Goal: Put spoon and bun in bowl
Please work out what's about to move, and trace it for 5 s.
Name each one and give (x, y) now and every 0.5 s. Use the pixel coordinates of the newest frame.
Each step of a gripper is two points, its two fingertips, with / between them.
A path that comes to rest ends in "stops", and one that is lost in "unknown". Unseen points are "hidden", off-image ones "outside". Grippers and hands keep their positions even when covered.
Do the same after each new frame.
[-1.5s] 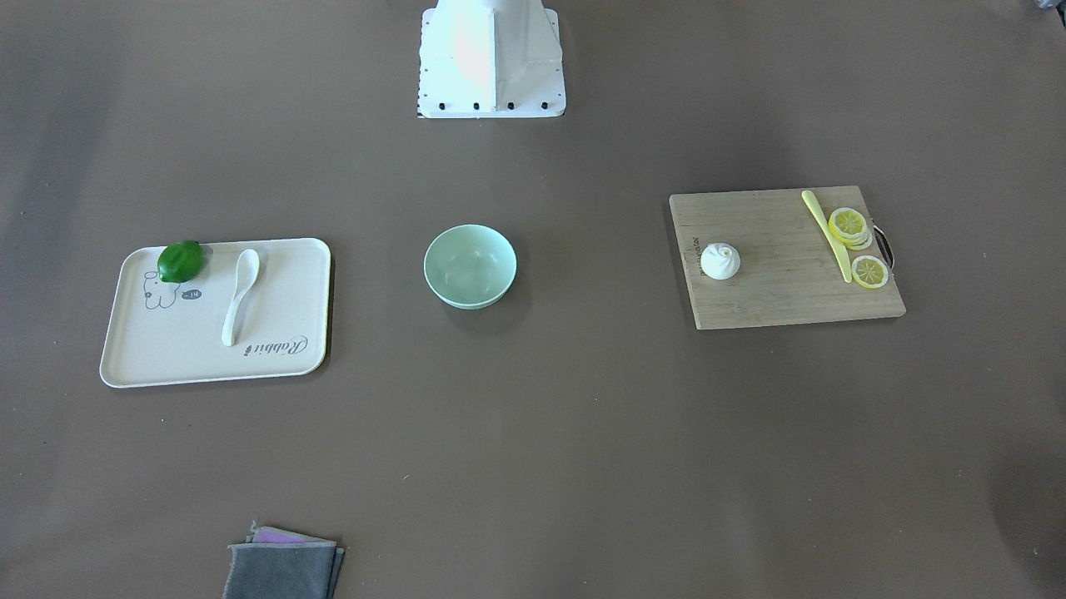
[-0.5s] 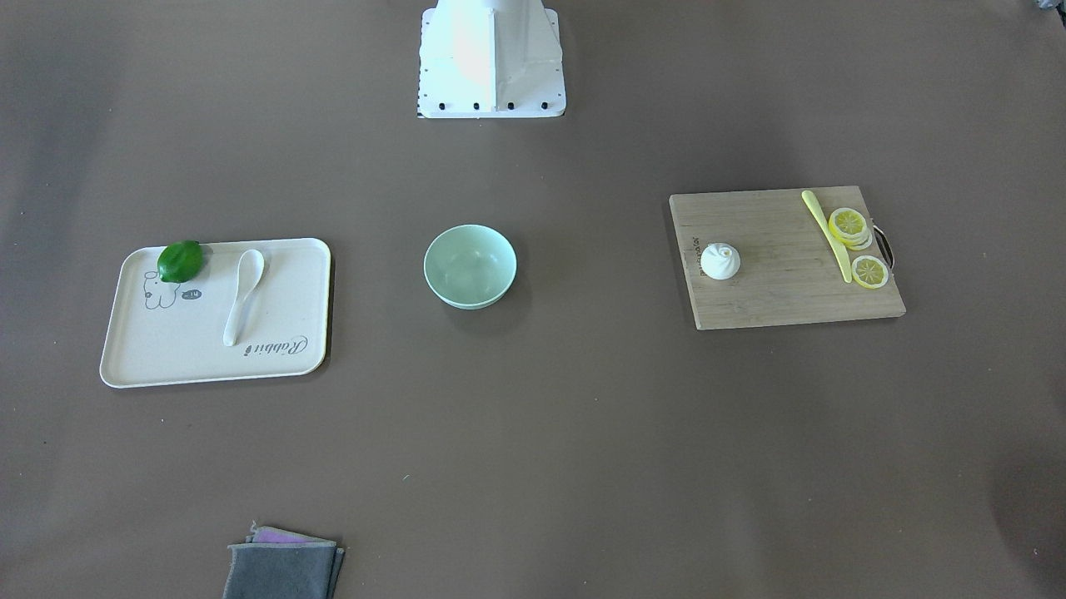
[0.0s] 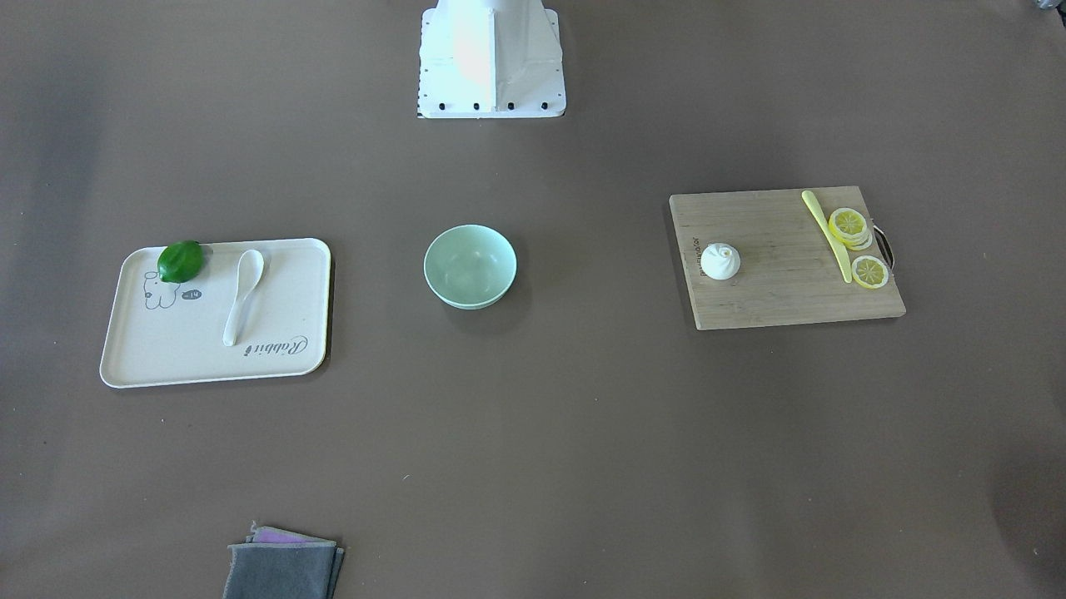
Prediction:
white spoon: (243, 291) (243, 291) (243, 291) (243, 291) (243, 291) (244, 289) (269, 287) (347, 284) (425, 281) (457, 281) (460, 283)
robot's left gripper: outside outside outside outside outside outside outside outside outside/(1064, 264) outside/(1064, 264) outside/(1031, 265)
robot's right gripper: outside (45, 266)/outside (213, 321)/(149, 320) (242, 327)/(192, 325) (249, 319)/(215, 318) (241, 318)/(228, 318) (261, 314)/(251, 313) (349, 305)/(340, 300) (431, 299)/(424, 293) (454, 299)/(440, 287) (429, 287)/(376, 259)

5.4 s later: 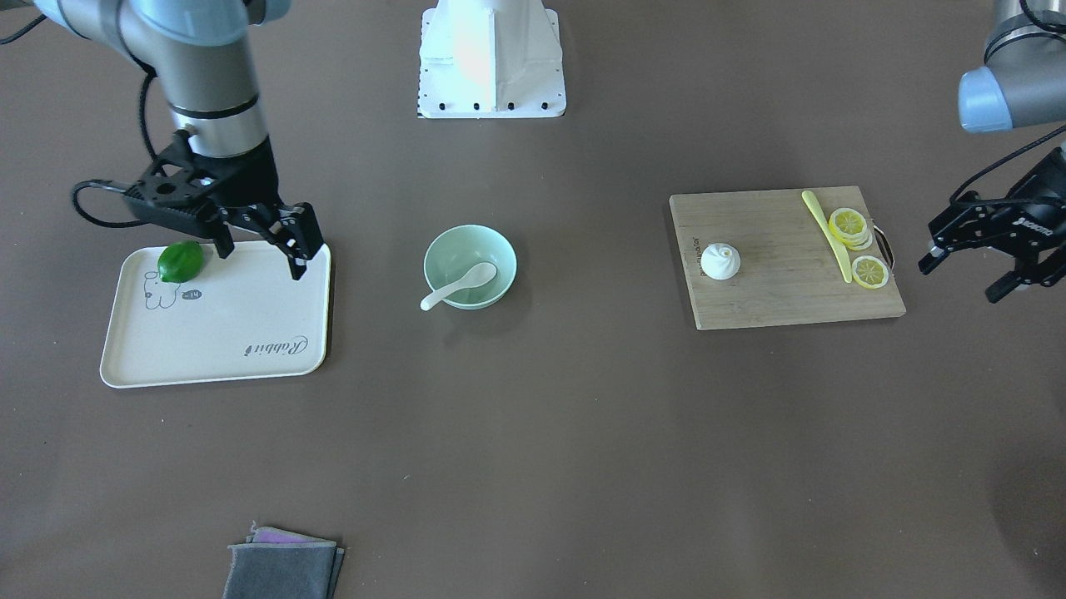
white bun: (720, 261) (720, 261) (720, 261) (715, 260) (707, 259) (648, 255) (563, 252) (478, 248) stops
robot's left gripper: (981, 296)/(919, 271) (870, 292)/(814, 265) (765, 277)/(712, 256) (745, 273)/(699, 257) (726, 269)/(696, 258) (659, 260)/(649, 255) (528, 244)/(521, 240) (476, 255)/(453, 244) (492, 259)/(439, 233) (491, 258)/(437, 231) (526, 266)/(468, 243)
robot's right gripper: (297, 276)/(228, 258) (84, 258)/outside outside outside outside outside outside outside outside outside outside

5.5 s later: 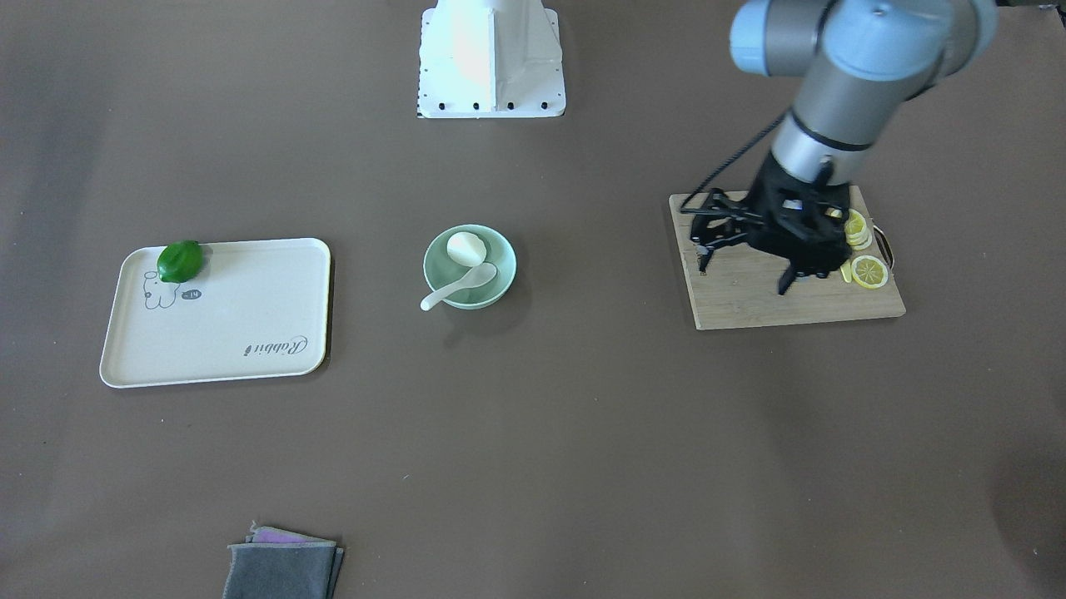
robot's left gripper: (779, 290)/(709, 268) outside/(1008, 243) outside outside stops

